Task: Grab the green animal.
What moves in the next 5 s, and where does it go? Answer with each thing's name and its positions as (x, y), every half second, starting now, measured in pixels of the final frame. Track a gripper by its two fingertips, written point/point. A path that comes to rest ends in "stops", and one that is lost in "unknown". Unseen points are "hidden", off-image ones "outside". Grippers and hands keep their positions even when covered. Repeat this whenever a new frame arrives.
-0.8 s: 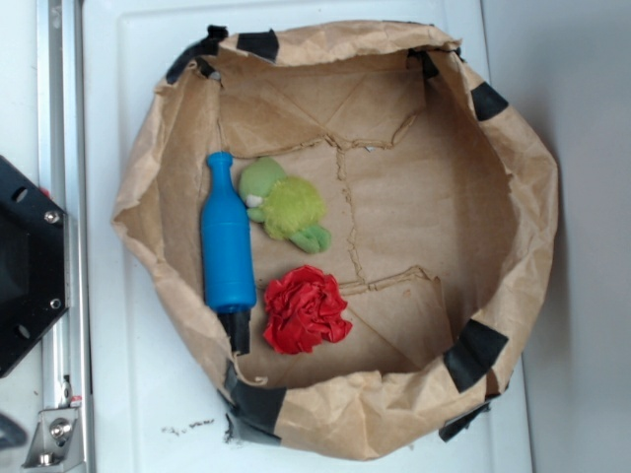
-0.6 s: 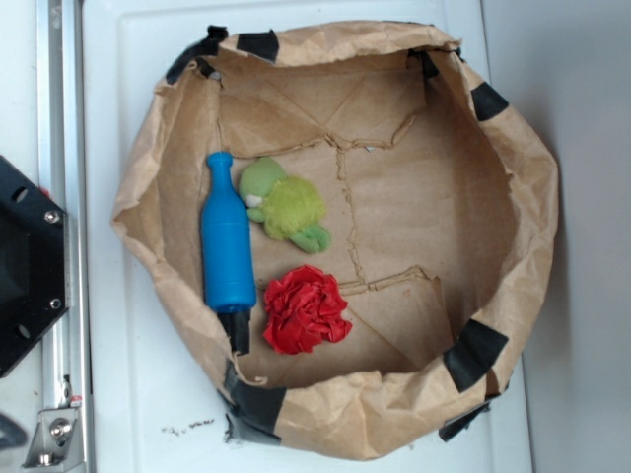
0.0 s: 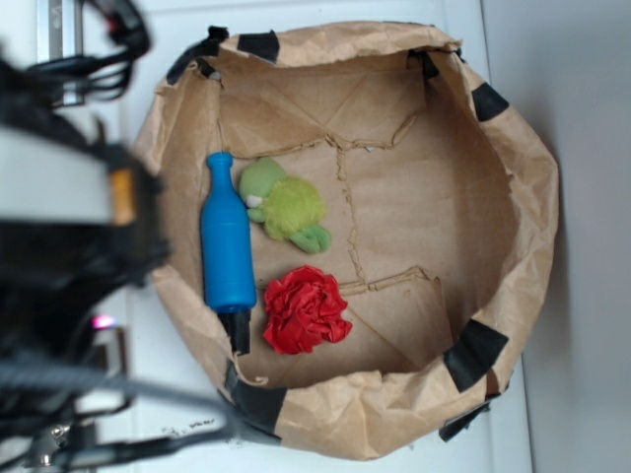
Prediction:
red crumpled paper ball: (306, 309) (306, 309) (306, 309) (306, 309) (306, 309) (306, 309) (306, 309) (305, 310) (302, 312) (298, 314) (291, 360)
black robot gripper: (44, 360)/(84, 207) (237, 274)/(286, 148) (250, 265)/(298, 148) (263, 256)/(310, 148) (276, 246)/(321, 148) (272, 244)/(315, 152) (272, 244)/(315, 152) (281, 243)/(323, 156) (281, 244)/(319, 164) (278, 243)/(313, 170) (283, 232)/(308, 181)

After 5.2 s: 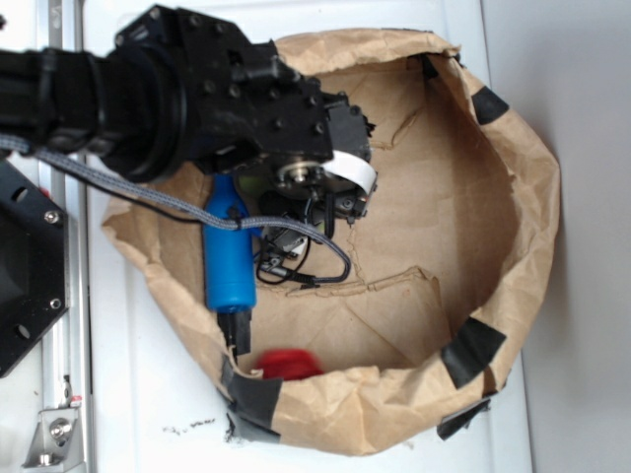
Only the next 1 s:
green plush animal: (286, 200) (303, 189) (320, 177)
black robot gripper: (286, 227)/(307, 185) (307, 218)/(330, 173) (329, 210)/(353, 161)

